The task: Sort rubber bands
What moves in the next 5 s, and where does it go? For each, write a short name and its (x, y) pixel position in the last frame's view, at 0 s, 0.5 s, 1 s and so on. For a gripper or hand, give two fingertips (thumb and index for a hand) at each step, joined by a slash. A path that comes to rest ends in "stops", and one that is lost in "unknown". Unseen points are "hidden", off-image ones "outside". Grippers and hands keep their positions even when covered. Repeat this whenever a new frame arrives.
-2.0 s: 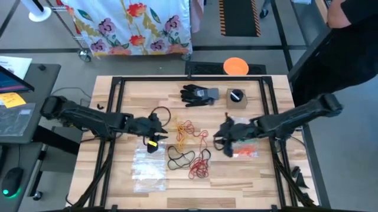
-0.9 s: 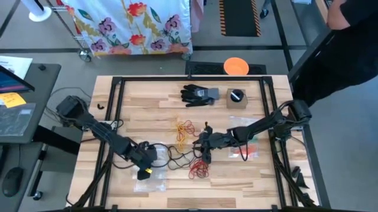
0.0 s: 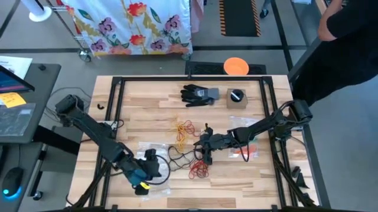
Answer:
clear zip bag: (155, 173) (155, 173) (155, 173) (155, 173) (153, 171) (148, 171) (147, 172) (149, 172) (149, 170) (149, 166) (153, 155)
robot's left gripper: (161, 176)/(161, 176) (165, 177)/(165, 177) (165, 167)/(166, 173) (163, 171)/(163, 171) (161, 169)/(161, 169) (154, 173)/(154, 174) (158, 169)/(158, 171) (155, 161)/(154, 167) (152, 145)/(152, 149) (148, 146)/(148, 149) (150, 136)/(150, 137)

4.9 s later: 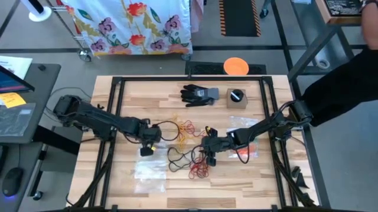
clear zip bag: (152, 158) (159, 143) (162, 141) (176, 151) (179, 154) (183, 154) (190, 149) (191, 147) (193, 145) stops
person's hand: outside outside outside outside (353, 24)/(348, 25) (343, 26)/(338, 24) (332, 36)/(328, 35) (340, 41)/(335, 42) (347, 46)/(343, 49) (350, 46)/(346, 50) (337, 25)/(327, 25)
robot's left gripper: (151, 140)/(151, 141) (150, 127)/(150, 127) (155, 130)/(155, 130) (168, 140)/(168, 140) (168, 143)/(168, 143) (174, 142)/(174, 143) (187, 138)/(187, 138) (191, 131)/(191, 131) (193, 134)/(193, 134) stops
robot's right gripper: (199, 151)/(199, 147) (199, 151)/(199, 147) (203, 146)/(204, 141) (211, 144)/(212, 139) (210, 137)/(212, 133) (212, 137)/(211, 133) (208, 136)/(208, 132) (199, 139)/(199, 136) stops

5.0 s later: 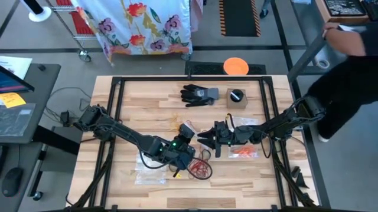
clear zip bag: (196, 145) (197, 147) (198, 148) stops
person's hand: (337, 25)/(327, 25) (330, 25)/(321, 27) (323, 25)/(314, 28) (318, 25)/(309, 29) (318, 25)/(309, 29) (318, 25)/(309, 29) (318, 24)/(310, 29) (319, 25)/(310, 30) (315, 36)/(308, 39) (312, 40)/(307, 42) (309, 39)/(305, 42)
robot's left gripper: (194, 133)/(194, 133) (194, 135)/(194, 135) (194, 132)/(194, 136) (181, 139)/(181, 141) (195, 157)/(195, 159) (202, 152)/(201, 156) (201, 144)/(200, 154) (200, 143)/(198, 152) (199, 145)/(199, 147) (198, 144)/(198, 145) (190, 134)/(190, 135)
robot's right gripper: (198, 139)/(198, 135) (198, 138)/(198, 137) (198, 137)/(198, 137) (216, 137)/(216, 137) (215, 139)/(215, 138) (216, 140)/(216, 139) (216, 141)/(216, 139) (216, 140)/(216, 139) (216, 140)/(216, 139) (212, 137)/(213, 135) (204, 146)/(204, 144)

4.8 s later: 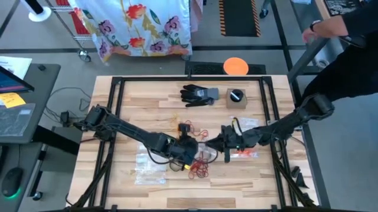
clear zip bag: (199, 150) (198, 150) (198, 150) (198, 150) (200, 150) (204, 151) (215, 152) (217, 147) (204, 145) (200, 148) (200, 147)
robot's left gripper: (196, 140)/(196, 140) (188, 138)/(188, 138) (188, 141)/(188, 142) (192, 143)/(192, 143) (192, 143)/(192, 143) (190, 137)/(190, 142) (178, 124)/(178, 131) (141, 110)/(147, 116) (164, 139)/(163, 148) (183, 141)/(183, 150) (189, 138)/(190, 148)
robot's right gripper: (206, 144)/(206, 142) (206, 144)/(206, 142) (207, 150)/(207, 142) (207, 149)/(207, 139) (207, 144)/(207, 144) (211, 144)/(211, 144) (222, 147)/(222, 147) (226, 141)/(226, 141) (218, 138)/(218, 138) (216, 140)/(216, 140) (217, 141)/(217, 141)

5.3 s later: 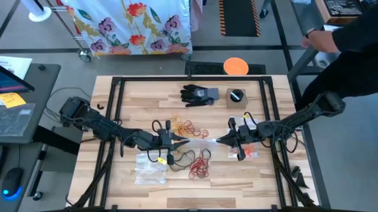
robot's right gripper: (217, 141)/(217, 141) (209, 140)/(209, 140) (208, 142)/(207, 139) (213, 144)/(212, 135) (198, 142)/(199, 133) (193, 144)/(193, 135) stops

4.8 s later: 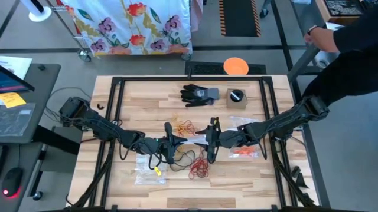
clear zip bag: (196, 142) (195, 148) (195, 146) (194, 143) (194, 141) (195, 141) (196, 140) (195, 137) (194, 132) (195, 130) (199, 133)
person's hand: (309, 40)/(306, 42) (309, 41)/(306, 43) (309, 40)/(306, 43) (309, 40)/(305, 42) (309, 40)/(306, 43) (310, 41)/(307, 44) (314, 43)/(310, 45) (320, 43)/(316, 46) (318, 42)/(312, 45) (308, 37)/(304, 39) (312, 31)/(307, 33)
robot's left gripper: (187, 140)/(187, 140) (190, 144)/(190, 144) (191, 142)/(191, 142) (191, 138)/(191, 141) (191, 127)/(194, 138) (198, 125)/(202, 135) (193, 122)/(197, 132) (192, 121)/(195, 126) (195, 124)/(195, 124) (191, 126)/(191, 126) (191, 130)/(191, 130)
robot's right gripper: (195, 143)/(196, 133) (195, 142)/(196, 133) (195, 139)/(196, 136) (196, 138)/(196, 138) (198, 133)/(198, 133) (199, 133)/(199, 133) (199, 134)/(199, 134) (198, 131)/(198, 131) (195, 131)/(197, 128) (195, 131)/(198, 123) (214, 145)/(216, 138)

